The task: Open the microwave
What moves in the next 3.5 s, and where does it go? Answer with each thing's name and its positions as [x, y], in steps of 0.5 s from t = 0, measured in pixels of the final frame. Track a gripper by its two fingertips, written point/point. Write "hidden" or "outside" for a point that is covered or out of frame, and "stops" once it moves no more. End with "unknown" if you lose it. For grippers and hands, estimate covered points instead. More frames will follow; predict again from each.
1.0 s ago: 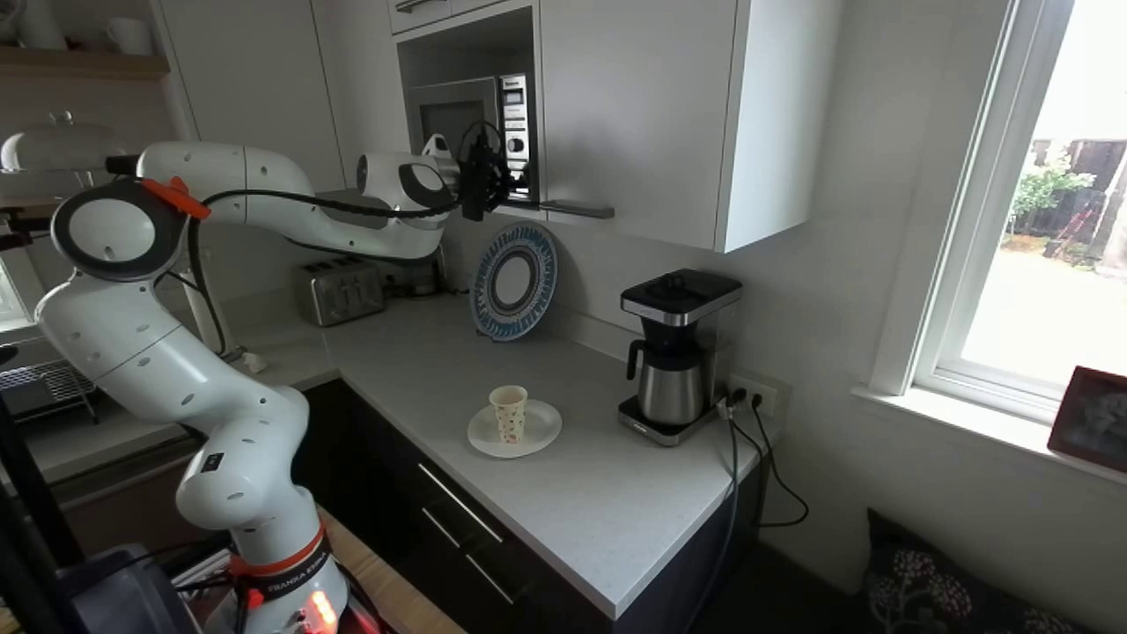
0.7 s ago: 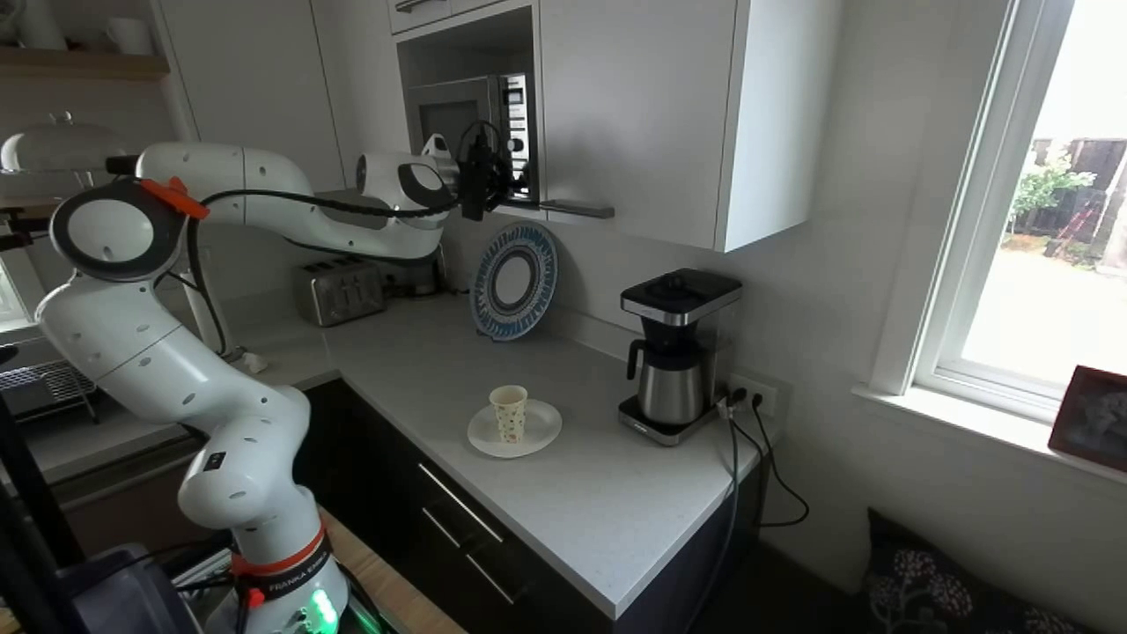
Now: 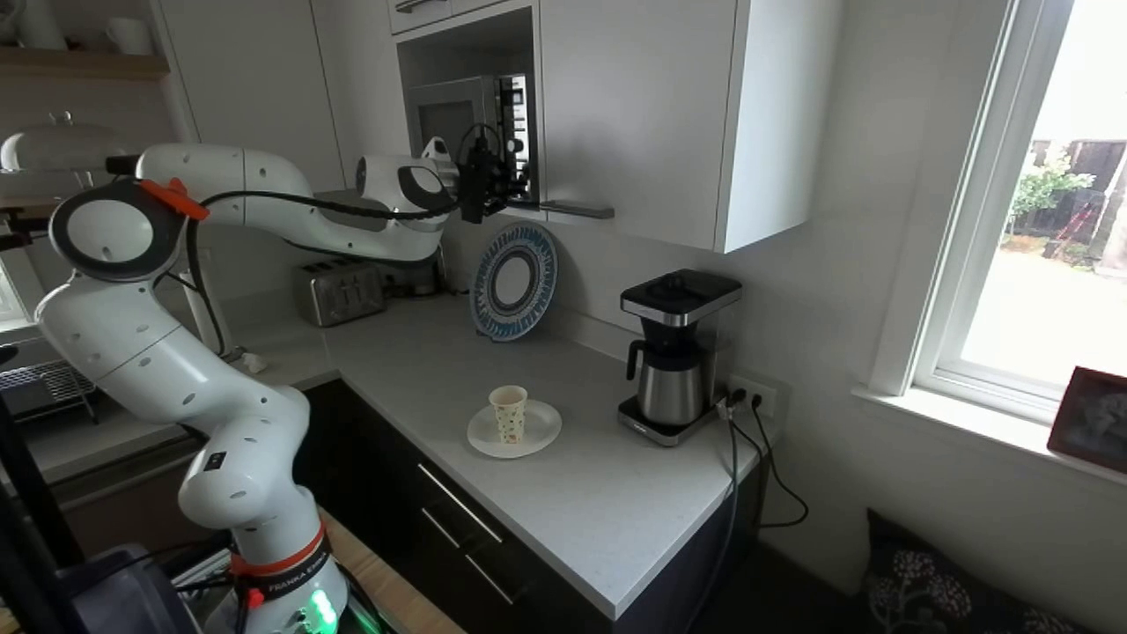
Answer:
gripper: [521, 184]/[520, 193] [516, 191]/[514, 200] [511, 197]/[508, 206] [512, 187]/[507, 195] [494, 190]/[487, 196] [491, 188]/[484, 193] [493, 182]/[485, 187] [479, 182]/[470, 186]

